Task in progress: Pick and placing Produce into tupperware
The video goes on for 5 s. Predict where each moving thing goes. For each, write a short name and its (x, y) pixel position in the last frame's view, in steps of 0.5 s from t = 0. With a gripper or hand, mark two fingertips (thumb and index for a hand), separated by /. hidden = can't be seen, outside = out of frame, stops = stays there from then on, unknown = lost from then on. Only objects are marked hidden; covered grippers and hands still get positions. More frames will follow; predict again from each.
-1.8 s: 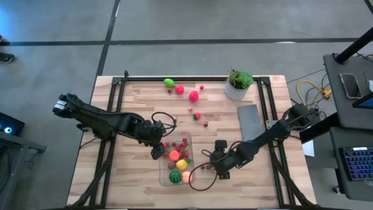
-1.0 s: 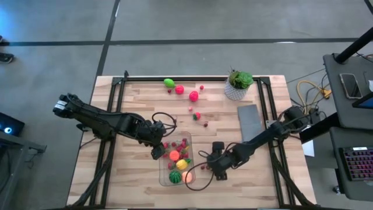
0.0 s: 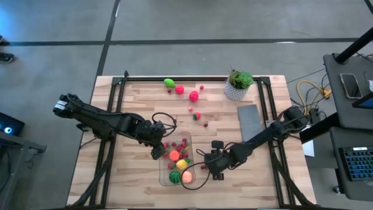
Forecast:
robot's right gripper: (209, 164)/(209, 158) (206, 160)/(207, 155) (195, 148)/(195, 146) (203, 151)/(205, 145) (198, 151)/(200, 140) (195, 151)/(197, 141) (194, 149)/(195, 142) (194, 148)/(195, 143) (196, 148)/(197, 143) (196, 143)/(197, 138) (184, 148)/(184, 142)

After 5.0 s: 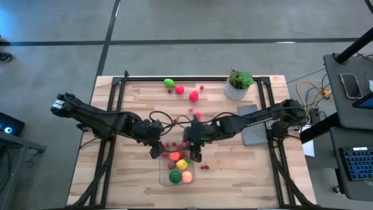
robot's left gripper: (160, 139)/(164, 147) (152, 132)/(156, 139) (152, 131)/(156, 139) (153, 133)/(157, 141) (153, 125)/(157, 133) (160, 107)/(164, 112) (167, 113)/(172, 118) (172, 115)/(177, 120) (172, 117)/(178, 121) stops
robot's right gripper: (184, 148)/(184, 142) (181, 148)/(181, 141) (202, 153)/(204, 143) (214, 165)/(214, 154) (212, 167)/(215, 157) (212, 162)/(218, 153) (216, 158)/(223, 151) (225, 157)/(232, 151) (226, 159)/(233, 153) stops

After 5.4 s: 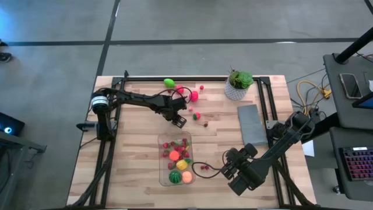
robot's left gripper: (174, 119)/(177, 121) (174, 120)/(176, 121) (176, 118)/(177, 119) (172, 137)/(173, 139) (171, 152)/(173, 156) (170, 146)/(174, 153) (162, 142)/(167, 148) (157, 137)/(161, 145) stops
robot's right gripper: (228, 158)/(235, 151) (228, 158)/(234, 152) (228, 158)/(234, 152) (228, 159)/(234, 152) (228, 160)/(234, 153) (227, 164)/(231, 156) (213, 173)/(214, 163) (208, 171)/(208, 162) (208, 172)/(207, 163) (207, 171)/(208, 163) (207, 169)/(208, 165)

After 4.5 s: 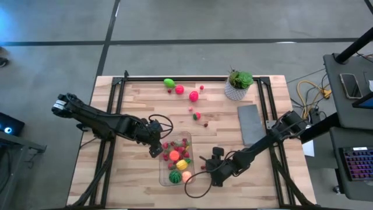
red cherry: hidden hidden hidden (205, 156) hidden hidden (181, 156) stops
robot's left gripper: (157, 136)/(161, 144) (157, 136)/(161, 144) (157, 136)/(161, 144) (157, 135)/(162, 142) (150, 129)/(155, 137) (148, 128)/(154, 136) (152, 130)/(157, 138) stops
robot's right gripper: (207, 171)/(208, 163) (207, 169)/(208, 165) (207, 168)/(208, 165) (200, 151)/(201, 148) (182, 157)/(182, 154) (192, 156)/(193, 147) (206, 171)/(205, 161) (204, 174)/(203, 165) (204, 173)/(203, 164) stops

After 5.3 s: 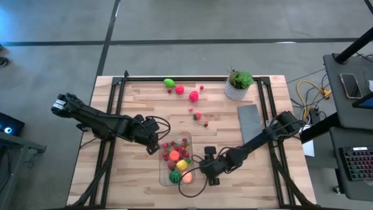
robot's left gripper: (152, 131)/(157, 139) (152, 131)/(157, 139) (152, 131)/(157, 139) (153, 129)/(158, 137) (152, 129)/(157, 137) (151, 130)/(156, 137) (147, 125)/(152, 133) (147, 122)/(152, 130) stops
robot's right gripper: (203, 170)/(202, 163) (203, 167)/(203, 164) (203, 158)/(203, 156) (189, 148)/(189, 145) (183, 149)/(184, 140) (204, 131)/(207, 123) (208, 131)/(208, 123) (207, 129)/(208, 121) (205, 128)/(206, 121) stops

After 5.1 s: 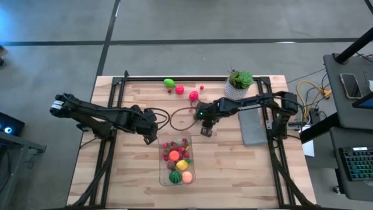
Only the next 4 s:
human hand: outside outside outside outside outside outside (143, 197)/(140, 190) (148, 189)/(145, 182) (149, 188)/(146, 181)
robot's left gripper: (147, 120)/(152, 128) (146, 117)/(152, 125) (142, 116)/(149, 121) (142, 118)/(148, 125) (151, 106)/(156, 113) (157, 88)/(158, 96) (165, 77)/(164, 85) (166, 79)/(165, 87) (168, 78)/(167, 85)
robot's right gripper: (204, 126)/(204, 124) (188, 139)/(188, 137) (180, 149)/(181, 144) (180, 137)/(182, 129) (192, 110)/(198, 103) (205, 101)/(213, 95) (212, 91)/(219, 85) (217, 86)/(225, 80) (218, 85)/(225, 79)

